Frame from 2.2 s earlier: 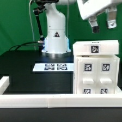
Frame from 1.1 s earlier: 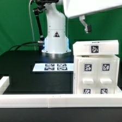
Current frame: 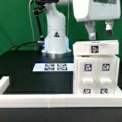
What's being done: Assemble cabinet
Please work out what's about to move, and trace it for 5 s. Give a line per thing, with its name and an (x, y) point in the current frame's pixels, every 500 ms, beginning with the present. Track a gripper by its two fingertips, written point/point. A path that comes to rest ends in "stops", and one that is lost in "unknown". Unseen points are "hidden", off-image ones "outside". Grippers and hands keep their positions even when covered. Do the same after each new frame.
robot gripper: (94, 39)/(108, 36) (94, 48)/(104, 42) (93, 52)/(103, 46) (94, 52)/(101, 47) (87, 52)/(103, 47) (86, 52)/(108, 48) (86, 50)/(108, 50) (86, 49)/(107, 51) (89, 48)/(102, 52) (93, 48)/(98, 53) (96, 45)/(98, 49)

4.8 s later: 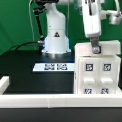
robot gripper: (95, 48)/(97, 53) (98, 39)/(100, 43) (97, 36)/(107, 36) (95, 34)/(114, 30) (92, 34)/(119, 30) (90, 35)/(120, 31) (90, 38)/(115, 34) (93, 42)/(108, 39) (94, 48)/(103, 44) (93, 52)/(101, 47) (91, 53)/(102, 48)

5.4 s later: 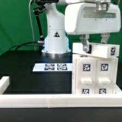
white cabinet top block: (96, 50) (99, 50) (98, 50) (97, 50) (96, 50) (96, 51) (95, 51) stops
robot gripper: (89, 53)/(102, 48) (87, 53)/(108, 49) (87, 51)/(107, 51) (88, 50)/(106, 52) (88, 49)/(105, 53) (92, 47)/(104, 51) (96, 45)/(103, 49) (100, 43)/(103, 47) (99, 41)/(112, 43) (97, 40)/(119, 39) (93, 41)/(121, 37)

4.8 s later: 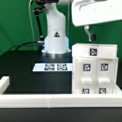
robot gripper: (94, 40)/(121, 38) (91, 41)/(121, 37) (93, 43)/(116, 39) (94, 45)/(109, 40) (93, 50)/(102, 44) (91, 56)/(97, 49) (90, 56)/(96, 49) (86, 55)/(99, 50) (82, 54)/(104, 51) (82, 53)/(105, 53) (83, 52)/(104, 54)

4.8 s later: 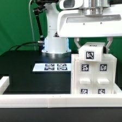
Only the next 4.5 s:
white cabinet top block: (92, 52) (95, 51) (96, 51) (99, 51) (98, 50) (93, 50) (90, 51) stops
white cabinet body with doors: (93, 77) (96, 77) (97, 77) (97, 77) (96, 77) (92, 76) (90, 76) stops
robot gripper: (81, 53)/(105, 53) (86, 51)/(104, 55) (89, 50)/(104, 55) (95, 51)/(100, 56) (97, 51)/(98, 55) (101, 49)/(98, 55) (104, 48)/(99, 55) (109, 40)/(106, 44) (117, 36)/(116, 39) (118, 36)/(118, 39)

